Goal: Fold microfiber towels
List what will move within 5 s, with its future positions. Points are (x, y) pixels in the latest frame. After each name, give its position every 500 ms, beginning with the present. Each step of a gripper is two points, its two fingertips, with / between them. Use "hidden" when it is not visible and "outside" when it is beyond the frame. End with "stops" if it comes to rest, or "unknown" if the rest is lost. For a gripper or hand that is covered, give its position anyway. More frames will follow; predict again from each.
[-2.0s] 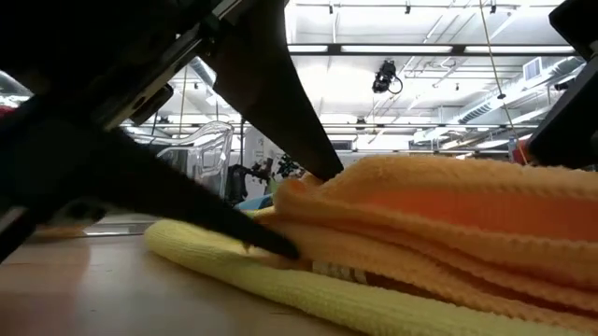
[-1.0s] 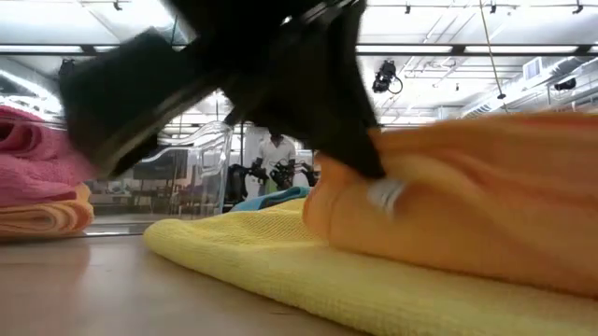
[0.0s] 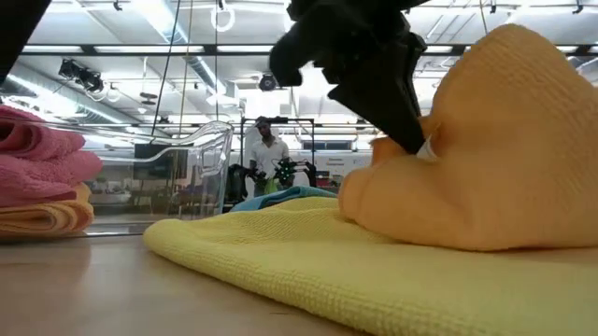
orange microfiber towel: (495, 163) (498, 176) (500, 183) (500, 187) (500, 192) (502, 194) (500, 200) (500, 208) (498, 212) (489, 216) (486, 223)
robot's left gripper: (422, 148)/(420, 149) (445, 167)/(444, 168) (447, 178)/(446, 180) (441, 182)/(439, 184) (426, 177)/(420, 183) (440, 122)/(429, 118) (411, 207)/(407, 210) (412, 207)/(408, 210) (415, 205)/(412, 208) (458, 157)/(456, 157) (427, 226)/(425, 232)
robot's right gripper: outside outside/(589, 27) (495, 50)/(469, 64) (476, 91)/(462, 98) (516, 117)/(514, 117) (519, 123)/(517, 124) (542, 131)/(539, 131) outside/(586, 157) (517, 119)/(500, 127) (512, 206)/(497, 206) (539, 231)/(520, 231)

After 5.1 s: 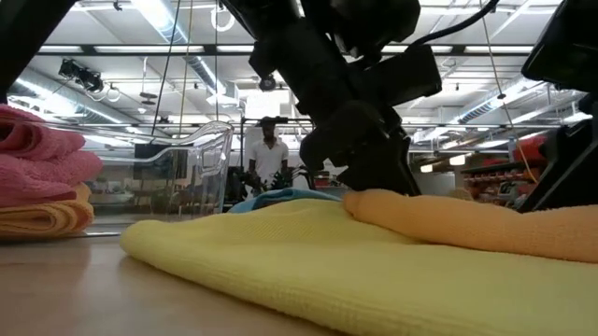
orange microfiber towel: (486, 224) (481, 221) (477, 219) (477, 219) (477, 219) (481, 213) (472, 183) (453, 163) (441, 165) (447, 150) (447, 129)
robot's left gripper: (419, 222)/(416, 229) (409, 226)/(404, 233) (410, 181)/(405, 184) (417, 153)/(390, 169) (427, 177)/(393, 234) (417, 188)/(406, 209) (397, 175)/(396, 176) (384, 142)/(383, 142) (373, 148)/(372, 148) (429, 100)/(425, 95) (447, 93)/(437, 95)
robot's right gripper: (544, 234)/(524, 234) outside/(580, 193) (534, 97)/(496, 109) (524, 90)/(502, 94) (503, 77)/(488, 85) (511, 71)/(492, 84) (471, 99)/(454, 107) (449, 120)/(441, 122) (461, 165)/(457, 161) (473, 140)/(473, 140) (483, 106)/(482, 107)

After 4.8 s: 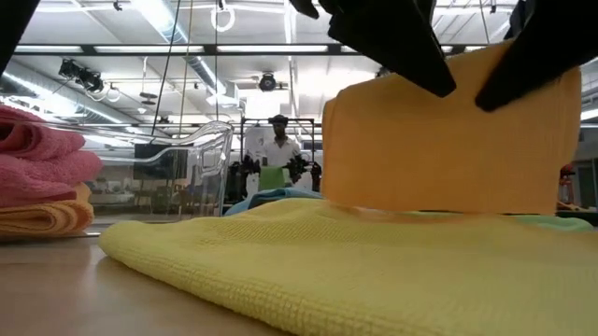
orange microfiber towel: (452, 136) (426, 114) (315, 76) (206, 44) (85, 24) hidden hidden (3, 61) (11, 87) (21, 117) (25, 120)
robot's left gripper: (453, 89)/(447, 89) (432, 103)/(424, 103) (343, 84)/(342, 83) (186, 37)/(183, 36) (82, 13)/(78, 10) outside outside outside outside (60, 135)/(16, 119) (60, 128)/outside
robot's right gripper: (482, 110)/(482, 111) (471, 81)/(470, 83) (478, 58)/(467, 71) (492, 38)/(480, 55) (481, 39)/(473, 56) (461, 48)/(457, 62) (458, 50)/(454, 64) (452, 51)/(449, 64) (450, 48)/(448, 61) (460, 36)/(456, 53) (457, 31)/(453, 49)

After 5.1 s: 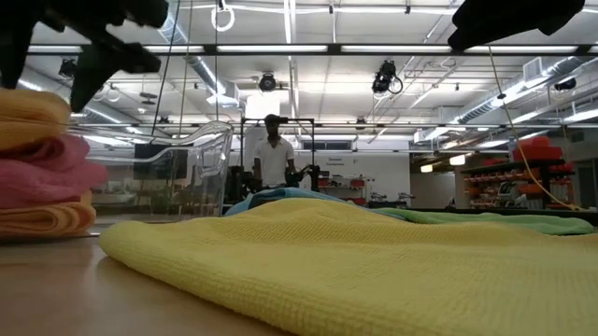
robot's left gripper: (72, 111)/(7, 86) (225, 29)/(209, 11) outside outside outside (331, 86)/(331, 86) (325, 108)/(326, 109) (303, 112)/(303, 112) (303, 110)/(303, 110) (304, 112)/(304, 112) (311, 108)/(311, 108)
robot's right gripper: (457, 31)/(453, 49) (447, 26)/(444, 41) outside outside (381, 2)/(388, 9) (427, 93)/(430, 92) (412, 119)/(413, 118) (397, 141)/(397, 140) (386, 156)/(385, 155) (414, 195)/(413, 193) (504, 199)/(500, 198)

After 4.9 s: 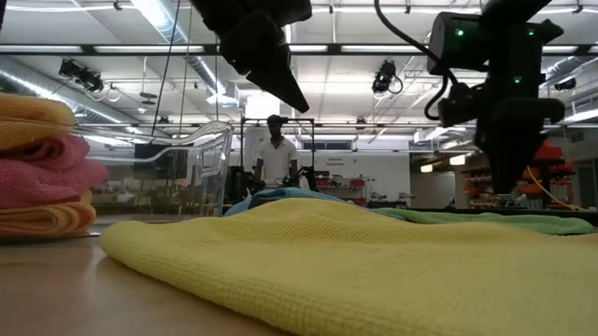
green microfiber towel: (486, 222) (486, 222) (479, 221) (472, 220) (466, 220) (461, 219) (455, 218) (455, 218) (457, 218) (463, 218) (464, 218)
robot's left gripper: (307, 110)/(307, 110) (313, 110)/(313, 110) (319, 107)/(319, 108) (325, 102)/(325, 102) stops
robot's right gripper: (506, 192)/(500, 192) (461, 209)/(462, 207) (429, 205)/(430, 204) (441, 218)/(446, 217) (442, 182)/(445, 182) (464, 223)/(463, 222) (416, 193)/(416, 194) (499, 216)/(487, 211) (523, 224)/(514, 218) (548, 223)/(536, 224) (496, 203)/(479, 199)

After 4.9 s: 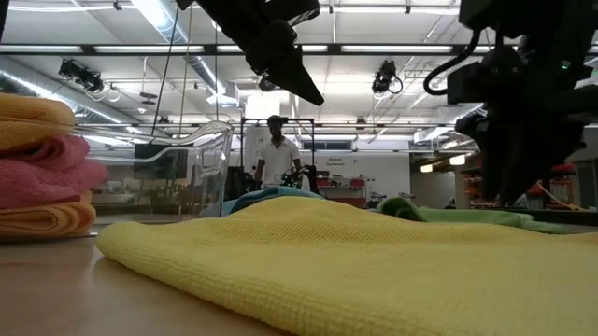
green microfiber towel: (464, 218) (464, 218) (464, 218) (465, 218) (465, 218) (465, 217) (465, 217) (466, 217) (472, 217) (497, 217) (513, 218)
robot's right gripper: (505, 202)/(488, 198) (501, 229)/(484, 222) (495, 234)/(487, 230) (485, 211)/(481, 209) (529, 184)/(522, 184) (533, 191)/(522, 191) (523, 229)/(495, 220) (506, 227)/(500, 224) (498, 208)/(497, 208) (558, 172)/(558, 172) outside

